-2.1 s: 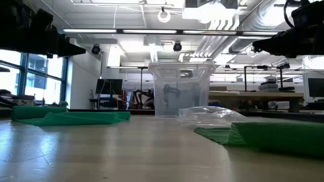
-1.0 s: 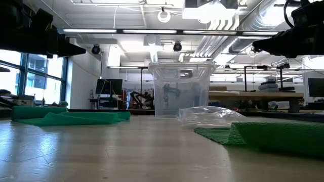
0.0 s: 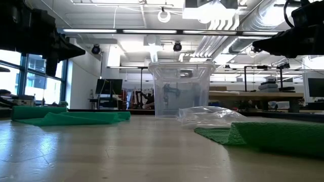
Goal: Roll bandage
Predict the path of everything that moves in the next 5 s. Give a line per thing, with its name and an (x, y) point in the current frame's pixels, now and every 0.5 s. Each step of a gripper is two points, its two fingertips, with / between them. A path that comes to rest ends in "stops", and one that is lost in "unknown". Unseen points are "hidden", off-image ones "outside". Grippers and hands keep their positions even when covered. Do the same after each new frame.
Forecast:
teal green bandage: (71, 117) (71, 117) (71, 117) (71, 117) (71, 117) (72, 117) (87, 116) (87, 116) (90, 115) (97, 114) (107, 113)
robot's left gripper: (85, 44)/(85, 44) outside (95, 18)/(95, 18) (44, 70)/(44, 70) outside (17, 110)/(17, 110) (50, 106)/(50, 106) (33, 102)/(38, 102) (52, 105)/(56, 107) (68, 99)/(70, 101) (87, 97)/(88, 97)

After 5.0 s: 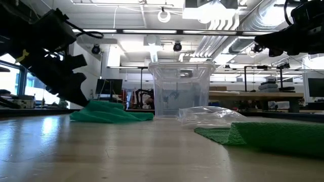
teal green bandage: (107, 113) (127, 93) (141, 42) (156, 9) (148, 4) (142, 3) (147, 1) hidden hidden hidden hidden
robot's left gripper: (87, 97)/(88, 97) (107, 56)/(107, 56) outside outside outside outside outside outside outside stops
robot's right gripper: (256, 38)/(256, 38) (258, 29)/(258, 29) outside outside outside (186, 22)/(184, 36) (166, 2)/(166, 20) outside outside outside outside

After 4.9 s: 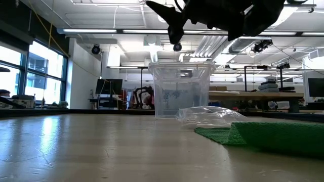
teal green bandage: hidden hidden hidden (139, 3) (135, 4) (139, 5) (145, 14) (147, 26) (142, 24) (143, 20) (142, 17)
robot's right gripper: outside outside outside outside outside outside (164, 39)/(164, 39) (165, 40)/(165, 40) (154, 27)/(153, 25) outside outside

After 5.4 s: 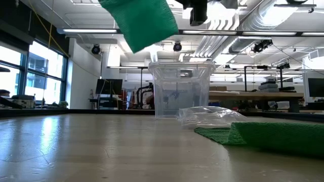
teal green bandage: (141, 15) (143, 8) (151, 10) (148, 27) (145, 44) (132, 66) (124, 73) (122, 76) (120, 78) (121, 80) (123, 79)
robot's left gripper: outside outside outside outside outside outside (104, 14)/(104, 14) (103, 15)/(104, 15) stops
robot's right gripper: outside outside outside outside outside (188, 3)/(174, 14) (139, 67)/(137, 72) (137, 109)/(136, 109) (130, 116)/(130, 115) (135, 126)/(133, 125) (137, 112)/(134, 108)

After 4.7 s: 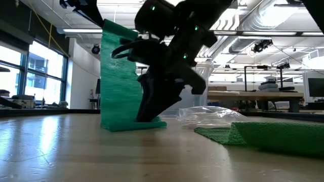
teal green bandage: (123, 80) (122, 79) (123, 80) (124, 80) (125, 80) (127, 80) (142, 73) (138, 71) (133, 79) (131, 76) (145, 53)
robot's left gripper: (103, 17)/(103, 17) (103, 17)/(103, 17) (103, 17)/(103, 17) (103, 17)/(103, 17) (103, 17)/(103, 17) (89, 22)/(89, 22) (72, 38)/(72, 38) (69, 57)/(69, 57) (90, 51)/(90, 51) (93, 54)/(93, 54) (117, 67)/(117, 67)
robot's right gripper: (139, 120)/(137, 118) (135, 112)/(130, 106) (146, 121)/(144, 120) (149, 116)/(145, 113) (154, 123)/(153, 123) (167, 95)/(167, 95) (203, 73)/(203, 73) (233, 21)/(233, 21) (175, 85)/(175, 85) (165, 8)/(165, 8) outside

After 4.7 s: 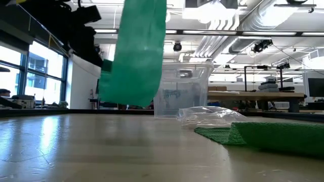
teal green bandage: (136, 58) (151, 50) (165, 29) (159, 14) (124, 26) (80, 44) (46, 139) (46, 139) (46, 139) (45, 138) (44, 134)
robot's left gripper: (104, 58)/(104, 58) (122, 82)/(122, 82) (118, 35)/(118, 35) outside outside outside outside outside outside outside outside
robot's right gripper: outside outside outside (165, 14)/(165, 14) (146, 53)/(146, 53) (140, 68)/(139, 69) (167, 66)/(164, 65) (208, 60)/(195, 60) (236, 27)/(225, 39) (228, 16)/(219, 29) (225, 18)/(217, 30)

